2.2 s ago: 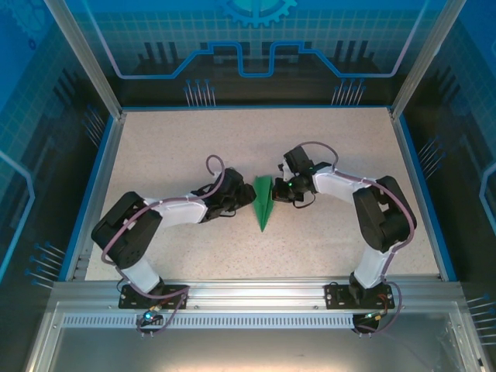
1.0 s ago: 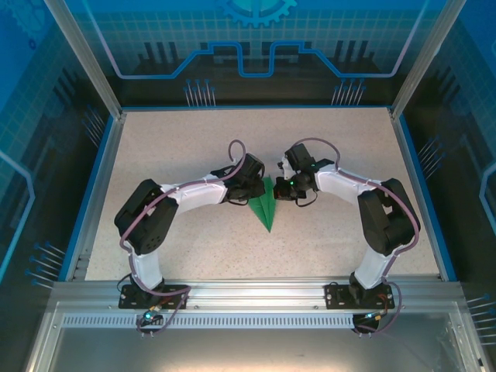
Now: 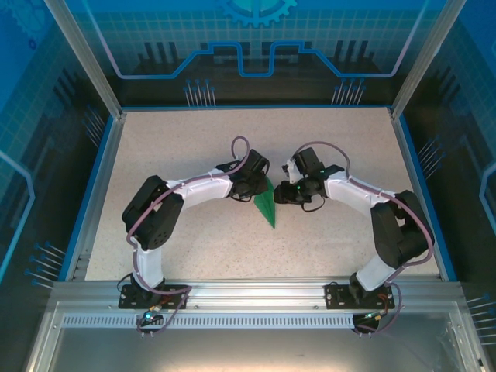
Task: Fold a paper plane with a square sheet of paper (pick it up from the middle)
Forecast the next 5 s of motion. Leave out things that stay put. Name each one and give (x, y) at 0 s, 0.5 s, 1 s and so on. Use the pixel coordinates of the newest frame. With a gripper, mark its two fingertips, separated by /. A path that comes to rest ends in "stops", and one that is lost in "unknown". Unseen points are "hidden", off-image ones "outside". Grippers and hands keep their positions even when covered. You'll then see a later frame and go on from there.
robot's left gripper: (259, 188)/(259, 187) (259, 189)/(259, 189) (259, 188)/(260, 188) (259, 188)/(260, 188) (259, 188)/(259, 188) (248, 190)/(256, 186) (248, 199)/(251, 197) (256, 202)/(256, 202) (246, 203)/(246, 203) (234, 201)/(235, 200) (232, 202)/(233, 201)
robot's right gripper: (275, 200)/(282, 200) (271, 207)/(276, 207) (269, 209)/(273, 209) (267, 207)/(271, 208) (265, 209)/(270, 209) (269, 209)/(270, 209) (266, 208)/(273, 208) (260, 207)/(270, 206) (258, 209)/(271, 207) (258, 210)/(273, 207) (264, 210)/(273, 208)

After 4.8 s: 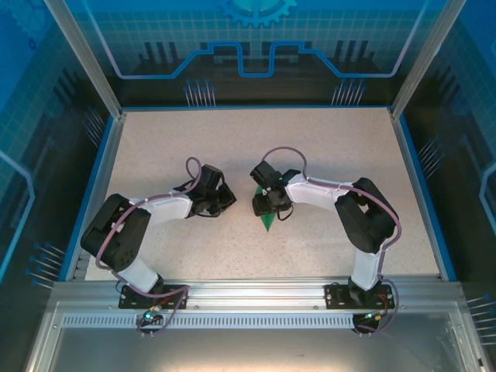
green paper plane: (266, 202) (267, 201) (271, 192) (278, 174) (278, 167) stops
robot's left gripper: (232, 201)/(233, 200) (231, 202)/(232, 201) (228, 203)/(230, 201) (202, 203)/(216, 194) (184, 205)/(205, 192) (182, 205)/(203, 193) (180, 204)/(202, 191) (178, 200)/(201, 187) (156, 187)/(183, 175) (145, 184)/(172, 176) (156, 178)/(182, 175)
robot's right gripper: (260, 210)/(274, 207) (267, 208)/(272, 207) (271, 204)/(271, 204) (284, 176)/(284, 176) (281, 174)/(281, 174) (278, 176)/(280, 175) (276, 176)/(280, 176) (273, 169)/(284, 168) (305, 145)/(335, 147) (335, 178)/(364, 179) (329, 171)/(356, 171)

